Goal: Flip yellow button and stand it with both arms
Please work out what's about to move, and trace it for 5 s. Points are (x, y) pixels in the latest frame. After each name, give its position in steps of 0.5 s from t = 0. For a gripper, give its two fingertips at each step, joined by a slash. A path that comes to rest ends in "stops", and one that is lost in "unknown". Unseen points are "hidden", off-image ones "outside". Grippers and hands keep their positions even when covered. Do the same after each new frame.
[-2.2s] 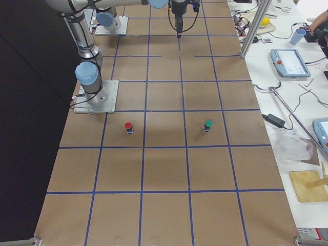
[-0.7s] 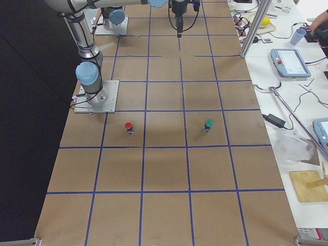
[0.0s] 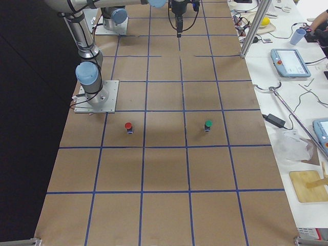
robot's left gripper: outside/(172, 1) (174, 1)/(170, 5) (173, 3)/(169, 6) (173, 3)/(171, 5) outside/(174, 1) outside outside outside outside outside outside
robot's right gripper: (178, 27)/(179, 37) (178, 27)/(179, 37) (178, 27)/(179, 37) (178, 27)/(179, 37) (178, 27)/(179, 37) (180, 27)/(181, 37) (176, 19)/(174, 33) outside/(170, 12) outside outside/(166, 2) outside

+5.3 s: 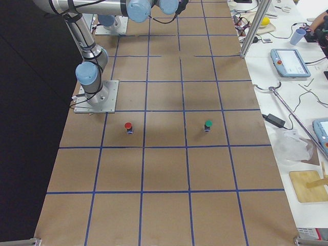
yellow push button: hidden hidden hidden hidden hidden (150, 30) (155, 60) (159, 89) (162, 104) (165, 113) (167, 121)
robot's left gripper: outside outside outside outside outside (165, 1)/outside (169, 2)/(169, 1) outside outside outside outside
robot's right gripper: outside outside outside outside outside (153, 27)/(153, 33) (156, 57)/(159, 63) (160, 87)/(164, 92) (163, 105)/(170, 106) (164, 115)/(171, 113) (164, 120)/(169, 116)

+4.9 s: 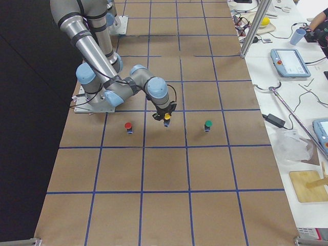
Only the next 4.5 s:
yellow push button: (167, 120) (167, 123) (167, 126) stops
robot's right gripper: (164, 119)/(170, 115) (164, 124)/(169, 119) (164, 126)/(170, 120) (167, 123)/(180, 114) (177, 95)/(192, 88) (181, 59)/(197, 59) (176, 35)/(192, 38) (170, 28)/(184, 34) (170, 23)/(177, 32) (176, 23)/(178, 33)

